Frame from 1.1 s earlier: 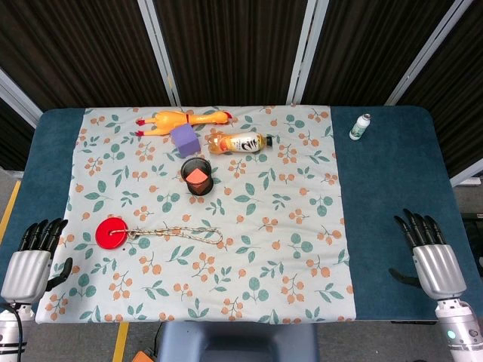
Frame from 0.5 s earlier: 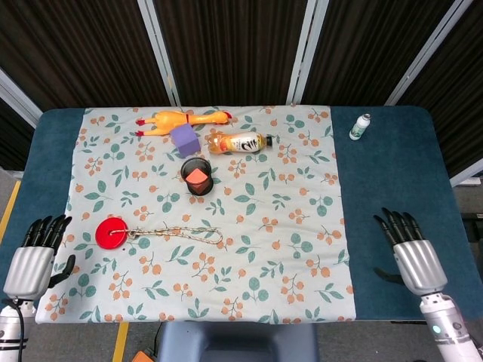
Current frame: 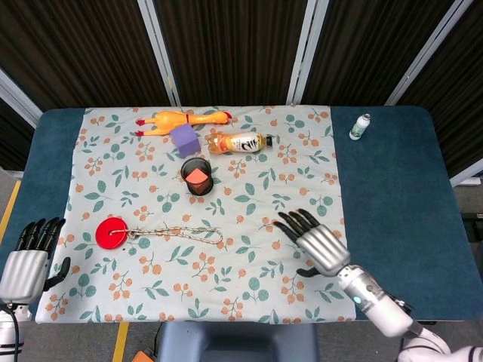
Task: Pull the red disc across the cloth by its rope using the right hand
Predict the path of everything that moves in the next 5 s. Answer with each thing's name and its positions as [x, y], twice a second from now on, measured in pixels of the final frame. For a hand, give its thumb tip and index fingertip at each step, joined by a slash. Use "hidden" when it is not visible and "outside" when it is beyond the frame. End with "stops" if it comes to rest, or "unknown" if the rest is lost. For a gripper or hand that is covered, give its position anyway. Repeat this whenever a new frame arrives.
red disc: [112, 233] [112, 233] [112, 233] [112, 233] [112, 233] [114, 233] [119, 233] [131, 235] [143, 235] [209, 236] [265, 233]
braided rope: [171, 235] [171, 235] [171, 235] [171, 235] [171, 235] [172, 236] [177, 240] [188, 243] [198, 242] [266, 230] [322, 224]
left robot hand: [67, 259]/[64, 219] [56, 260]/[50, 222] [47, 261]/[40, 222] [42, 261]/[36, 223] [40, 262]/[33, 224] [40, 262]/[33, 224] [41, 262]/[34, 223] [41, 262]/[34, 223] [41, 262]/[34, 224] [46, 262]/[39, 224] [53, 262]/[46, 223]
right robot hand: [298, 271]/[275, 223] [242, 279]/[210, 238] [235, 273]/[206, 234] [235, 273]/[207, 235] [238, 275]/[210, 237] [241, 276]/[213, 238] [240, 275]/[213, 236] [237, 264]/[216, 232] [244, 253]/[232, 235] [318, 232]/[310, 215] [371, 222]/[365, 204]

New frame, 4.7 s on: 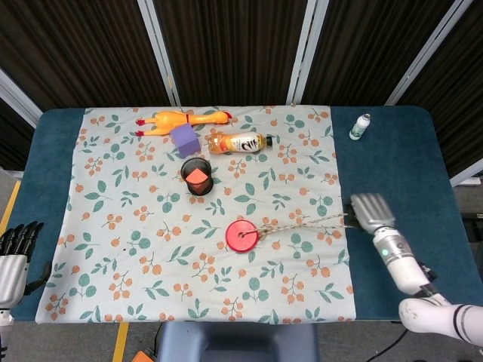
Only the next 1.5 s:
red disc: [241, 236] [281, 232] stops
braided rope: [300, 225] [337, 223] [308, 227] [297, 238]
right robot hand: [353, 225]/[349, 208] [383, 219]/[377, 201] [314, 229]/[306, 213] [317, 232]/[311, 181]

